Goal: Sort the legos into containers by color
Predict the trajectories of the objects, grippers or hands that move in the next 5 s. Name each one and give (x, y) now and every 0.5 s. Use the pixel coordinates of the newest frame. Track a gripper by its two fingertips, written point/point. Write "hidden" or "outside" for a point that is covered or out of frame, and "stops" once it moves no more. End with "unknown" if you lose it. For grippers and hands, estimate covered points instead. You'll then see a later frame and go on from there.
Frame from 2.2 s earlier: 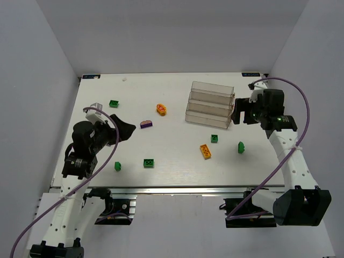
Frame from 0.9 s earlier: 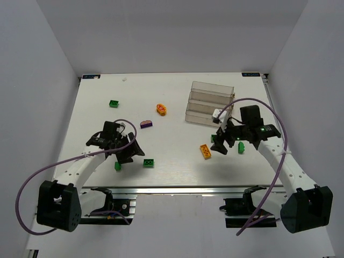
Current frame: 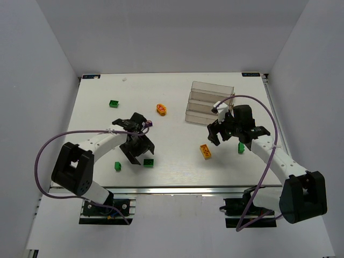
green six-stud brick: (148, 163) (150, 163) (154, 158) (172, 133) (194, 105) (197, 112) (198, 116) stops
robot's left gripper: (140, 164)/(152, 154) (145, 166)/(154, 154) (148, 164)/(151, 159) (172, 129)/(177, 124) (193, 105)/(198, 102) (191, 108)/(200, 103) (186, 101)/(189, 100) (146, 129)/(159, 124) (124, 144)/(137, 136) (113, 162)/(126, 151) (110, 166)/(125, 155)
robot's right gripper: (209, 137)/(220, 127) (208, 138)/(219, 129) (210, 137)/(222, 128) (224, 121)/(224, 121) (230, 114)/(230, 114) (221, 121)/(232, 116) (212, 137)/(217, 129) (213, 145)/(215, 131) (213, 142)/(215, 131) (211, 139)/(211, 133) (206, 106)/(209, 102)

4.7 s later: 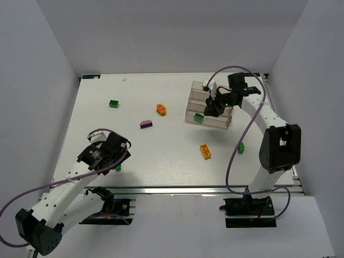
small green brick: (118, 166) (118, 166) (118, 166) hidden hidden hidden hidden hidden (194, 116) (190, 115) (190, 115)
robot's left gripper: (110, 166)/(125, 155) (111, 166)/(125, 155) (111, 169)/(125, 159) (114, 172)/(126, 164) (115, 170)/(123, 164) (126, 163)/(132, 159) (169, 115)/(175, 113) (190, 106)/(195, 104) (191, 111)/(199, 109) (194, 102)/(195, 101) (159, 110)/(170, 107)
robot's right gripper: (205, 114)/(207, 109) (207, 110)/(211, 107) (206, 112)/(213, 108) (209, 113)/(214, 108) (211, 117)/(216, 112) (213, 118)/(218, 112) (225, 117)/(225, 117) (230, 120)/(230, 120) (228, 123)/(234, 121) (230, 127)/(239, 124) (233, 141)/(247, 140)

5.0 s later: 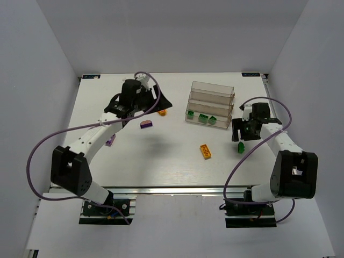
narrow green brick: (241, 147) (239, 143) hidden hidden hidden (207, 114) stops
green rectangular brick: hidden hidden hidden hidden hidden (114, 104) (114, 104) (114, 104) (119, 102) (165, 88) hidden
robot's left gripper: (161, 108)/(172, 105) (136, 118)/(150, 114) (116, 112)/(131, 106) (110, 110)/(123, 102) (107, 107)/(119, 97) (110, 103)/(119, 94) (109, 110)/(118, 100) (111, 108)/(118, 99) (115, 106)/(119, 101) (160, 88)/(164, 85) (195, 103)/(199, 101)
robot's right gripper: (233, 140)/(247, 139) (239, 147)/(244, 148) (231, 130)/(234, 129) (213, 113)/(216, 111) (208, 110)/(213, 104) (209, 109)/(214, 104) (209, 114)/(216, 108) (211, 118)/(217, 112) (212, 118)/(218, 113) (218, 119)/(218, 119) (221, 117)/(221, 117)

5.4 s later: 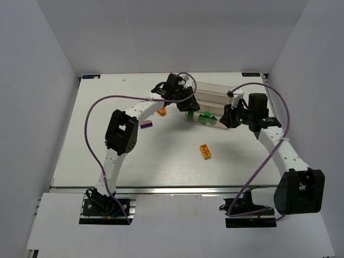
long orange brick: (205, 152) (205, 152) (205, 152) (205, 152) (204, 139) (202, 114) (205, 101) (209, 97) (204, 108) stops
robot's left gripper: (193, 110)/(199, 108) (196, 105)/(197, 105) (155, 106)/(169, 103) (133, 135)/(148, 131) (132, 135)/(147, 130) (141, 128)/(156, 124) (153, 117)/(167, 113) (160, 112)/(173, 106) (161, 112)/(174, 105) (158, 112)/(169, 106) (159, 113)/(166, 110)
robot's right gripper: (220, 120)/(224, 118) (215, 127)/(219, 122) (205, 141)/(207, 136) (198, 148)/(209, 139) (204, 153)/(208, 150) (201, 127)/(205, 122) (207, 98)/(210, 94) (208, 99)/(213, 93) (212, 100)/(216, 95) (212, 105)/(221, 98) (215, 105)/(224, 98)

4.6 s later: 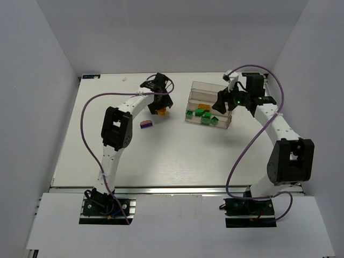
rounded orange patterned brick: (161, 110) (166, 108) (177, 103) (196, 94) (196, 98) (197, 102) stops
purple brick with tan curved top: (146, 124) (146, 124) (146, 124) (146, 124) (146, 124) (146, 124) (146, 124) (146, 124) (146, 124) (145, 126) (160, 106)
robot's left gripper: (158, 113)/(169, 108) (159, 112)/(166, 109) (183, 98)/(189, 97) (194, 96)/(200, 94) (193, 95)/(201, 92) (193, 91)/(193, 91) (126, 109)/(140, 102) (108, 140)/(122, 130) (105, 149)/(117, 138) (105, 153)/(117, 142) (110, 157)/(122, 146)
robot's right gripper: (213, 107)/(221, 100) (216, 106)/(224, 100) (221, 107)/(221, 107) (222, 110)/(222, 110) (222, 111)/(222, 111) (212, 121)/(217, 113) (181, 135)/(182, 122) (155, 125)/(157, 113) (148, 131)/(149, 119) (146, 127)/(146, 123) (152, 118)/(152, 115)

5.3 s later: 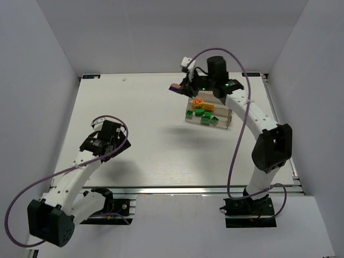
purple brick with tan curved top: (175, 88) (198, 86) (218, 88) (220, 92) stops
purple oblong brick: hidden hidden hidden hidden (112, 139) (115, 138) (130, 127) (171, 96) (193, 80) (197, 81) (200, 81)
robot's left gripper: (112, 154)/(126, 145) (111, 144)/(127, 140) (107, 144)/(124, 141) (105, 146)/(121, 143) (101, 142)/(117, 139) (106, 139)/(115, 138) (126, 133)/(131, 131) (174, 94)/(178, 91) (194, 85)/(197, 82) (198, 82)/(201, 79) (202, 87)/(204, 83)
robot's right gripper: (176, 91)/(178, 87) (217, 84)/(219, 81) (219, 89)/(221, 86) (217, 93)/(223, 86) (213, 97)/(215, 94) (210, 111)/(212, 107) (211, 109)/(211, 109) (223, 101)/(223, 101) (231, 102)/(231, 102) (230, 108)/(230, 108) (231, 109)/(231, 109)

